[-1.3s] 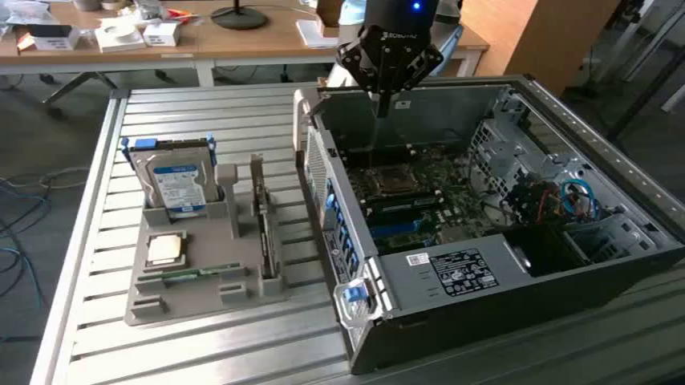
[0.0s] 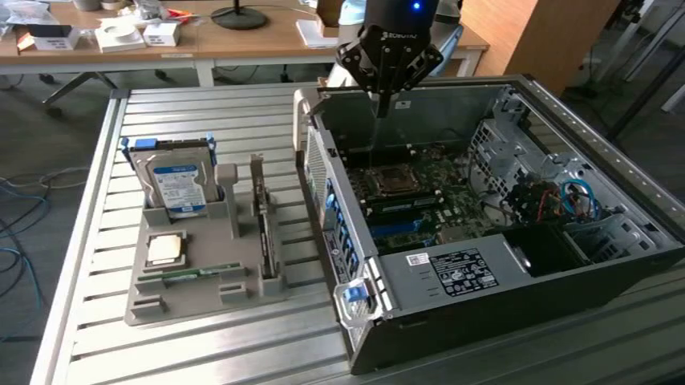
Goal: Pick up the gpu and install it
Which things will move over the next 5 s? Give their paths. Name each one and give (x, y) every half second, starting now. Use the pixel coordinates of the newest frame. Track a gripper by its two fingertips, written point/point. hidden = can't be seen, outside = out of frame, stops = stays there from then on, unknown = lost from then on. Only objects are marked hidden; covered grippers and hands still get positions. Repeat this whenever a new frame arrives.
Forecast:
gripper: (379, 112)/(379, 112) (375, 113)/(375, 113) (366, 114)/(365, 114) (357, 115)/(356, 115) (350, 116)/(350, 116) (343, 117)/(343, 117) (336, 118)/(336, 118) (328, 119)/(328, 119) (320, 119)/(320, 119) (312, 120)/(311, 120) (302, 121)/(302, 121)

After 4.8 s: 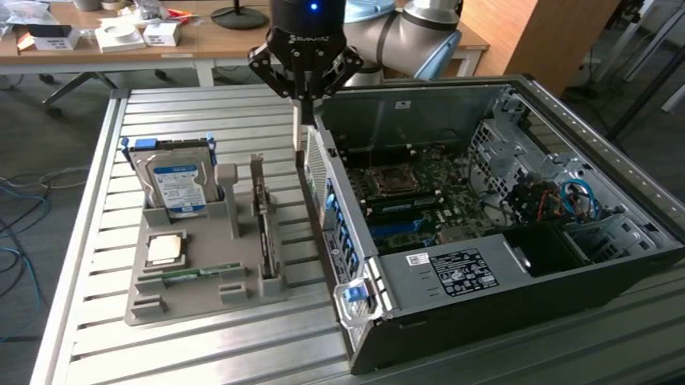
gripper: (306, 121)/(306, 121) (297, 122)/(297, 122) (294, 122)/(293, 122) (293, 122)/(293, 122) (290, 122)/(290, 122) (287, 123)/(287, 123) (285, 123)/(285, 123) (285, 123)/(284, 123) (285, 124)/(285, 124) (286, 127)/(285, 127) (287, 132)/(287, 132)

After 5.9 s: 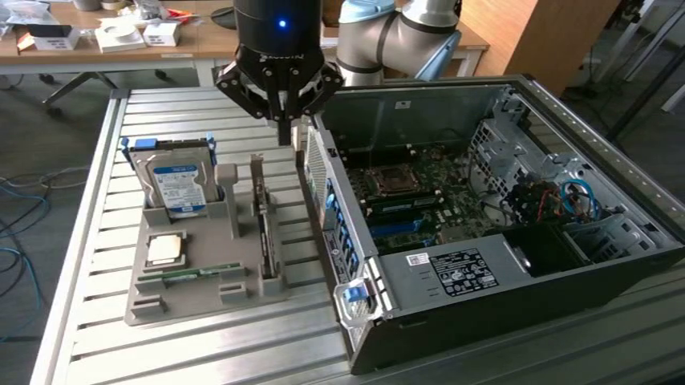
gripper: (285, 142)/(285, 142) (284, 145)/(283, 145) (284, 145)/(283, 145) (284, 147)/(283, 147) (284, 147)/(283, 148) (279, 149)/(279, 149) (270, 152)/(269, 152) (261, 155)/(260, 155) (258, 158)/(258, 158) stops

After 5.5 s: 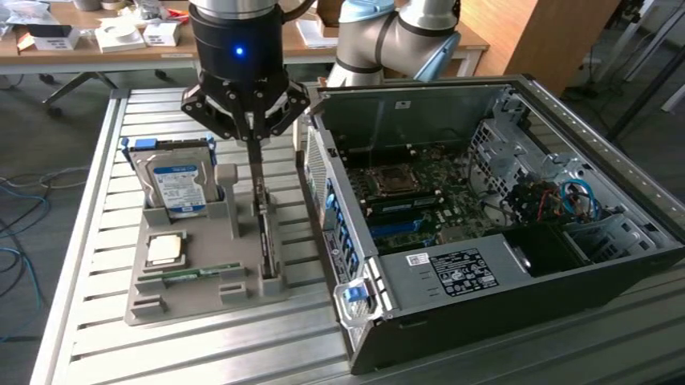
gripper: (257, 161)/(256, 161) (257, 161)/(256, 161) (257, 161)/(256, 161) (257, 161)/(256, 161) (263, 161)/(250, 162) (270, 160)/(243, 162) (273, 159)/(240, 162) (273, 160)/(240, 163) (273, 164)/(241, 167) (273, 168)/(241, 171) (274, 172)/(242, 175)

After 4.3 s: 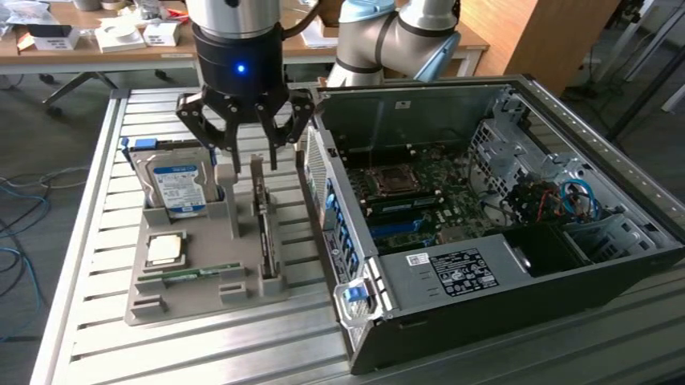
gripper: (273, 167)/(241, 169) (274, 171)/(242, 174) (274, 175)/(242, 178) (274, 178)/(243, 181) (274, 182)/(244, 184) (275, 186)/(244, 189) (275, 190)/(245, 193) (275, 193)/(245, 196) stops

